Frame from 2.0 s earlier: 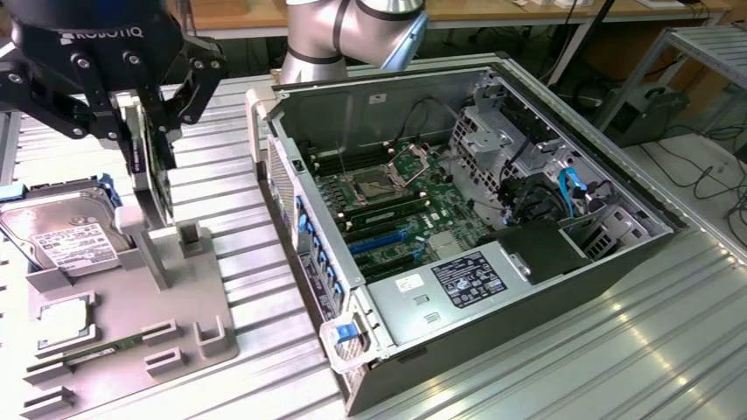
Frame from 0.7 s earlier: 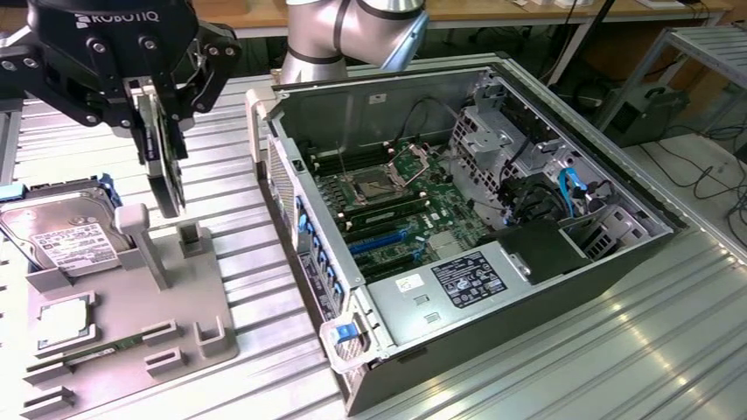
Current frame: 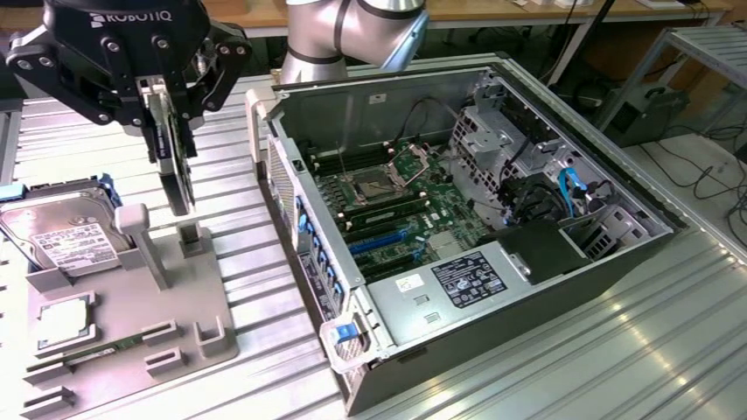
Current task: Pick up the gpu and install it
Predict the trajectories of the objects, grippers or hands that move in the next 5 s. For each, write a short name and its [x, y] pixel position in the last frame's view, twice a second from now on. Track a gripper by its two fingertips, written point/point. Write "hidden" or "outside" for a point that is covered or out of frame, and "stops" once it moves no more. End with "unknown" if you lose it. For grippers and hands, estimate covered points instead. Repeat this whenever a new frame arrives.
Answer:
graphics card with fan: [170, 149] [177, 148] [184, 146] [191, 145] [198, 143] [204, 141] [209, 140] [214, 139] [221, 138] [228, 137] [234, 136]
gripper: [187, 151]/[163, 155] [193, 150]/[169, 153] [198, 149]/[175, 152] [204, 148]/[180, 152] [211, 147]/[187, 150] [216, 146]/[193, 149] [221, 145]/[198, 148] [226, 144]/[203, 148] [231, 143]/[209, 147] [236, 142]/[214, 146] [243, 141]/[220, 145]

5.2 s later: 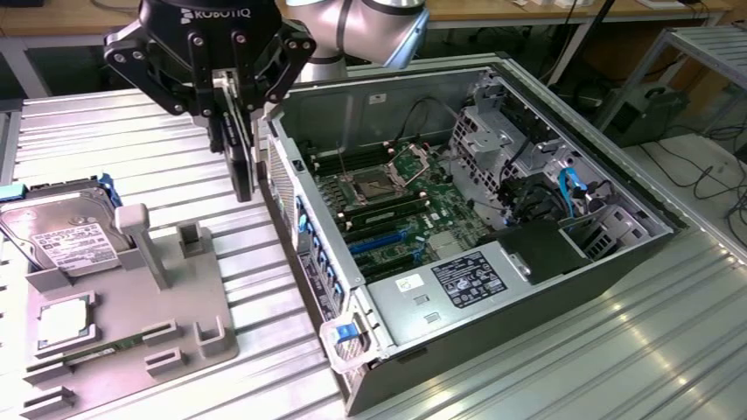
graphics card with fan: [237, 135] [244, 134] [251, 133] [257, 132] [264, 131] [271, 130] [277, 130] [283, 129] [293, 127] [300, 126] [306, 125]
gripper: [244, 141]/[222, 144] [250, 140]/[229, 143] [257, 139]/[235, 142] [263, 138]/[242, 141] [270, 136]/[249, 140] [277, 135]/[256, 139] [282, 134]/[261, 138] [288, 134]/[267, 137] [295, 132]/[275, 135] [301, 131]/[281, 134] [307, 130]/[288, 133]

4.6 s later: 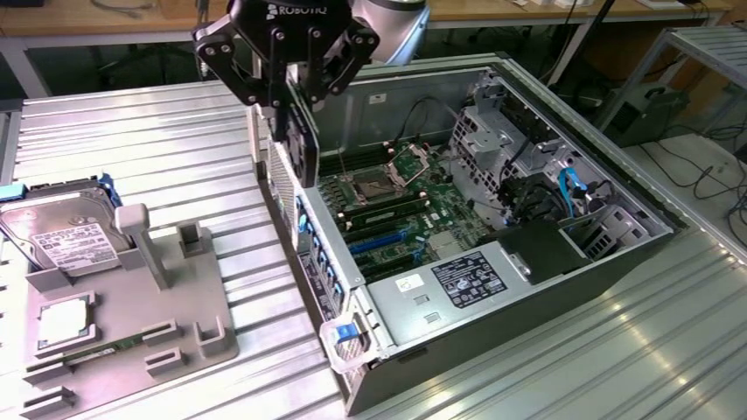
graphics card with fan: [301, 126] [308, 124] [315, 123] [323, 121] [329, 121] [335, 120] [341, 118] [345, 117] [349, 116] [354, 115] [359, 114]
gripper: [302, 131]/[282, 134] [309, 130]/[289, 133] [316, 129]/[297, 132] [325, 127]/[307, 130] [331, 126]/[312, 129] [335, 125]/[317, 128] [340, 125]/[322, 128] [345, 124]/[326, 127] [349, 123]/[331, 126] [353, 122]/[336, 125] [358, 122]/[340, 124]

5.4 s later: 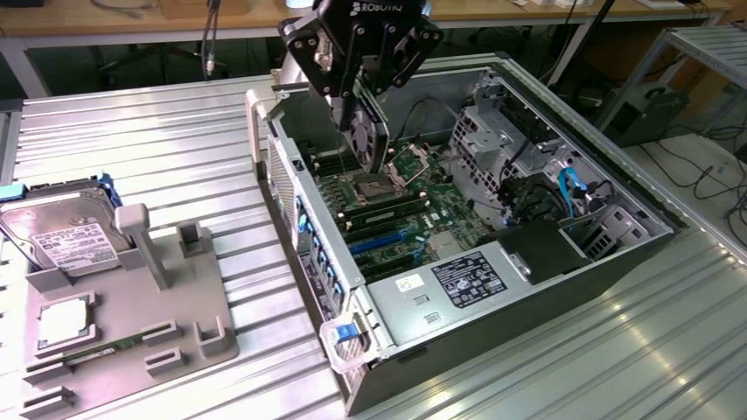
graphics card with fan: [363, 113] [372, 111] [379, 108] [385, 104] [390, 101] [399, 97] [410, 94] [421, 91] [429, 88] [436, 87] [444, 85]
gripper: [362, 121]/[344, 124] [369, 120]/[352, 122] [377, 118]/[360, 120] [382, 114]/[366, 117] [387, 108]/[371, 111] [397, 105]/[382, 107] [408, 102]/[393, 104] [418, 99]/[404, 102] [426, 97]/[411, 100] [435, 96]/[421, 98] [444, 94]/[430, 96]

